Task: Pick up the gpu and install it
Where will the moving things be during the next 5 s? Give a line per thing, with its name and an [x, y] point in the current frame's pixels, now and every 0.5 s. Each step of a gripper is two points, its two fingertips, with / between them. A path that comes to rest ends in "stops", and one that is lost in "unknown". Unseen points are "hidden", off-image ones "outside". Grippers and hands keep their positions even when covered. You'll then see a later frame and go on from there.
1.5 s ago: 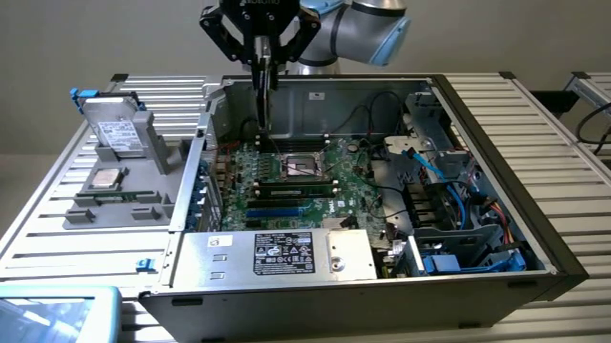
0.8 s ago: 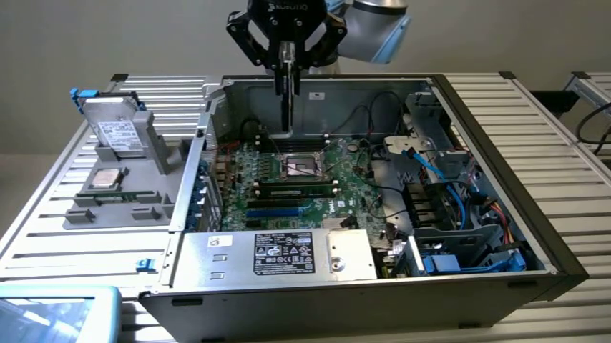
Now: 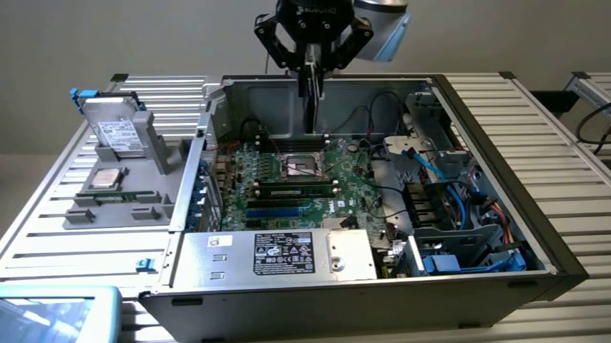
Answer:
graphics card: [311, 97] [318, 98] [326, 98] [333, 99] [337, 99] [335, 99] [334, 98] [333, 98] [331, 97] stops
gripper: [315, 90]/[301, 90] [328, 92]/[314, 91] [336, 94]/[322, 93] [341, 94]/[327, 94] [341, 94]/[327, 94] [339, 94]/[326, 95] [338, 94]/[325, 95] stops

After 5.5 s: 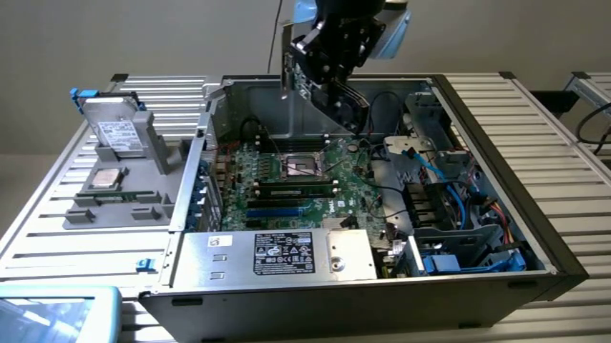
graphics card: [326, 97] [324, 97] [322, 97] [321, 98] [319, 100] [318, 101] [318, 103] [318, 105] [319, 108] stops
gripper: [333, 95]/[323, 100] [332, 96]/[322, 101] [330, 97]/[322, 103] [329, 99]/[322, 105] [328, 100]/[322, 107] [327, 101]/[322, 109] [326, 103]/[322, 110] [326, 104]/[324, 112] [328, 106]/[326, 113] [330, 107]/[330, 115] [331, 109]/[331, 117]

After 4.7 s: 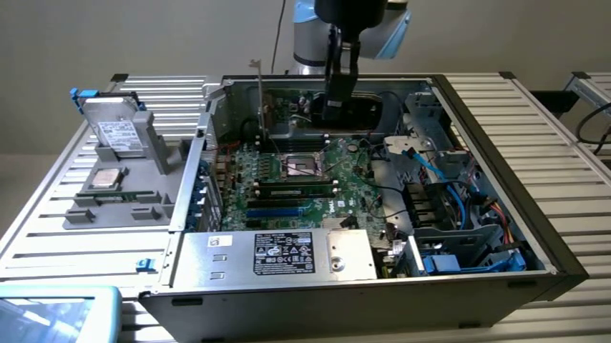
graphics card: [319, 111] [320, 113] [319, 114] [316, 116] [313, 118] [310, 122] [308, 126] [306, 130] [302, 134] [297, 138] [291, 142]
gripper: [330, 108]/[331, 116] [330, 110]/[332, 118] [330, 110]/[331, 118] [328, 112]/[329, 120] [324, 115]/[325, 123] [320, 118]/[321, 126] [319, 122]/[320, 130] [317, 126]/[318, 135] [314, 131]/[315, 139] [307, 134]/[308, 143] [303, 138]/[303, 147]

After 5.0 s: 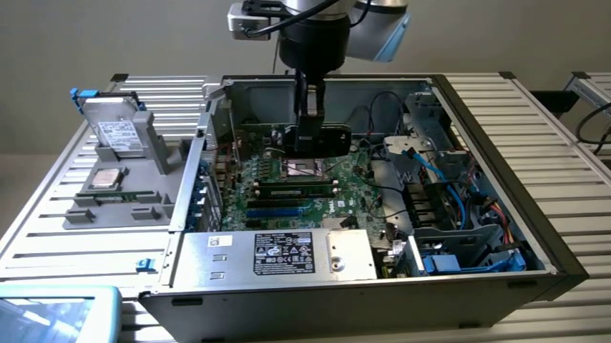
graphics card: [291, 142] [289, 147] [286, 152] [284, 158] [282, 163] [280, 169] [279, 170] [278, 171] [275, 175] [274, 179] [274, 185]
gripper: [303, 138]/[303, 147] [301, 143]/[301, 152] [299, 148]/[299, 156] [294, 151]/[295, 160] [294, 158]/[294, 167] [292, 164]/[292, 173] [291, 167]/[291, 176] [290, 167]/[290, 176] [287, 169]/[287, 178] [286, 175]/[286, 184] [286, 180]/[286, 190]

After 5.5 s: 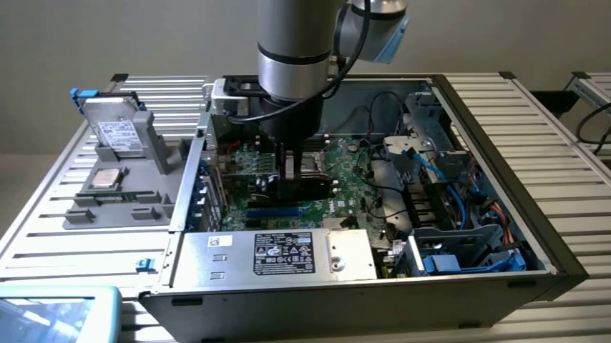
graphics card: [273, 189] [271, 191] [269, 193] [267, 194] stops
gripper: [286, 184]/[286, 194] [283, 187]/[283, 196] [282, 188]/[282, 198] [281, 191]/[281, 201] [280, 191]/[280, 200] stops

